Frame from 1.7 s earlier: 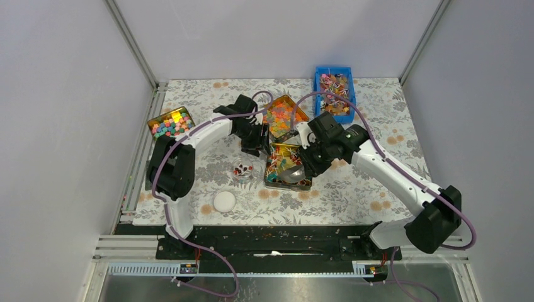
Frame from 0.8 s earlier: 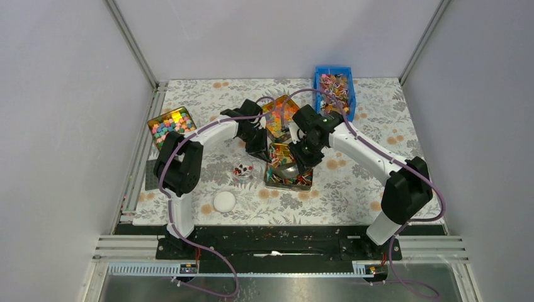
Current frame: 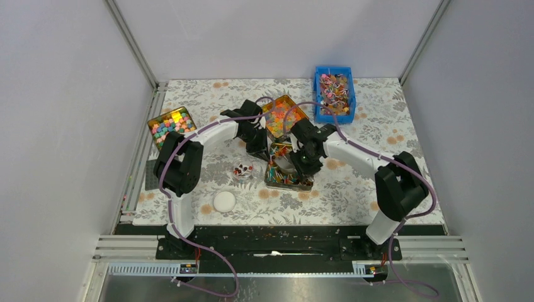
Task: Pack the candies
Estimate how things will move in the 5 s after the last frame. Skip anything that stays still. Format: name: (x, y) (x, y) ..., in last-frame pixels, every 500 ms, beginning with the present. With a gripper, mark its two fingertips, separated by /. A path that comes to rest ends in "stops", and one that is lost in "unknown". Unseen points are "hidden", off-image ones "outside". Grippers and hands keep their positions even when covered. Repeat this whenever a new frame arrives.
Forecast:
metal scoop: (288, 166) (287, 165) (286, 163) (287, 161) (288, 159) (292, 157) (289, 158) (278, 159) (268, 161) (262, 164) (257, 167)
robot's left gripper: (269, 160)/(270, 160) (269, 160)/(270, 160) (269, 160)/(270, 160) (268, 160)/(271, 160) (265, 151)/(274, 149) (256, 142)/(266, 139) (244, 150)/(255, 148) (230, 161)/(242, 159) (222, 166)/(235, 164) (219, 170)/(232, 168) (217, 173)/(231, 170)
robot's right gripper: (301, 181)/(306, 179) (301, 182)/(306, 180) (301, 183)/(306, 181) (302, 183)/(306, 180) (302, 182)/(306, 179) (306, 180)/(310, 178) (308, 183)/(313, 180) (297, 183)/(301, 179) (290, 185)/(294, 182) (287, 186)/(291, 182) (285, 182)/(288, 178)

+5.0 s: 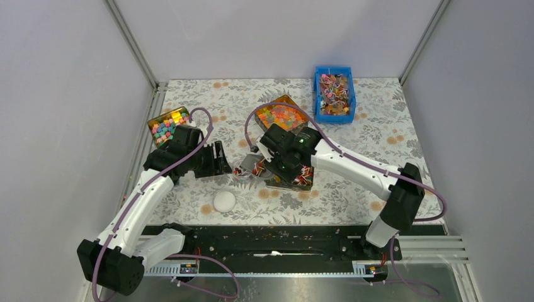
metal scoop: (257, 167) (255, 168) (254, 168) (252, 168) (249, 169) (247, 169) (246, 168) (269, 162) (303, 153) (326, 160) (330, 166)
robot's left gripper: (217, 173)/(231, 171) (216, 174)/(230, 172) (215, 178)/(230, 176) (216, 179)/(230, 177) (216, 179)/(230, 178) (216, 179)/(230, 178) (215, 179)/(229, 178) (227, 161)/(243, 162) (261, 144)/(275, 152) (286, 142)/(297, 155) (289, 140)/(297, 152)
robot's right gripper: (285, 182)/(288, 178) (285, 181)/(288, 176) (286, 179)/(289, 174) (285, 178)/(288, 172) (286, 175)/(288, 169) (282, 175)/(284, 169) (283, 173)/(284, 168) (292, 174)/(295, 169) (320, 178)/(325, 175) (339, 185)/(344, 184) (340, 193)/(346, 192)

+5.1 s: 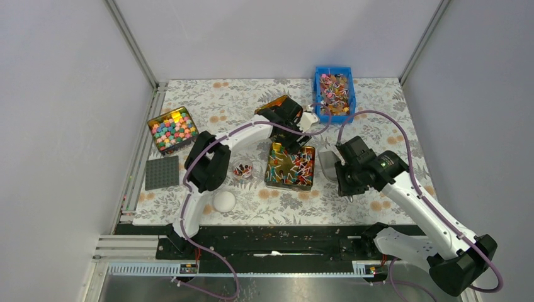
gold tin of lollipops: (290, 167) (291, 176) (294, 188) (299, 191) (299, 191) (300, 191) (300, 191) (300, 189) (300, 186) (299, 184) (297, 180)
metal scoop: (330, 167) (325, 171) (317, 175) (312, 191) (306, 202) (303, 198) (301, 193) (300, 189) (299, 187) (297, 182) (296, 177)
robot's left gripper: (288, 141)/(296, 152) (278, 158)/(283, 165) (274, 173)/(282, 178) (270, 186)/(278, 189) (269, 189)/(275, 192) (269, 189)/(275, 192) (269, 189)/(275, 192) (270, 189)/(275, 191) (269, 188)/(274, 190) (268, 187)/(272, 189) (265, 184)/(269, 186)
robot's right gripper: (340, 193)/(345, 193) (335, 196)/(341, 195) (326, 196)/(332, 195) (323, 207)/(329, 207) (315, 214)/(321, 214) (315, 217)/(320, 216) (311, 218)/(317, 217) (313, 214)/(318, 212) (313, 214)/(319, 213) (312, 212)/(317, 211) (311, 207)/(316, 206)

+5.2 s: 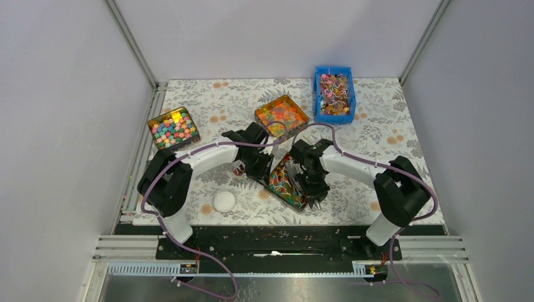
metal scoop: (295, 175) (294, 179) (292, 183) (291, 188) (292, 184) (293, 179) (295, 174) (294, 173) (292, 172) (291, 170) (295, 173)
robot's right gripper: (311, 206)/(316, 204) (309, 207)/(315, 206) (310, 218)/(315, 217) (306, 217)/(312, 216) (303, 209)/(309, 208) (304, 202)/(309, 202) (308, 205)/(313, 204) stops

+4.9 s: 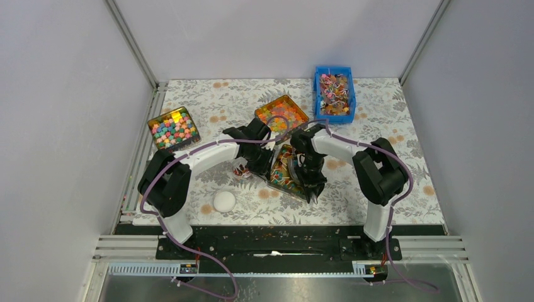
metal scoop: (295, 173) (295, 173) (294, 170) (300, 171) (303, 166) (297, 161) (284, 157) (264, 166) (253, 172) stops
robot's left gripper: (268, 179)/(270, 180) (266, 175)/(273, 177) (262, 167)/(271, 170) (255, 169)/(263, 172) (251, 169)/(260, 171) (242, 167)/(250, 168) (228, 164)/(236, 164) (224, 165)/(232, 166) stops
robot's right gripper: (309, 202)/(314, 201) (309, 201)/(314, 200) (309, 194)/(314, 192) (315, 197)/(320, 195) (317, 194)/(322, 192) (315, 191)/(320, 188) (303, 186)/(308, 183) (288, 193)/(292, 189) (278, 195)/(282, 191) stops

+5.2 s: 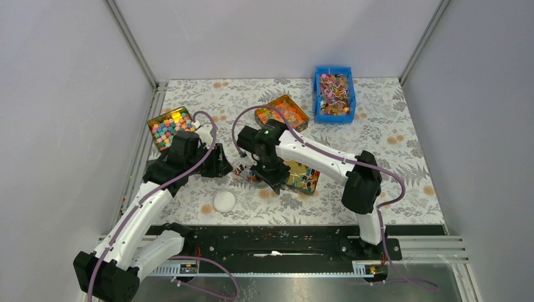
metal scoop: (248, 173) (248, 173) (249, 173) (249, 173) (260, 172) (292, 170) (303, 178) (301, 183) (293, 182) (288, 178) (285, 171)
robot's left gripper: (223, 167)/(232, 168) (223, 169)/(232, 169) (223, 169)/(232, 169) (223, 169)/(232, 169) (228, 167)/(236, 168) (250, 165)/(257, 165) (272, 168)/(279, 169) (268, 174)/(274, 176) (263, 167)/(270, 170) stops
robot's right gripper: (278, 193)/(282, 189) (273, 190)/(277, 186) (269, 188)/(274, 185) (271, 191)/(275, 187) (282, 191)/(286, 187) (313, 188)/(318, 186) (321, 199)/(326, 197) (317, 197)/(322, 196) (308, 195)/(313, 194) (303, 196)/(308, 195) (296, 192)/(301, 192)

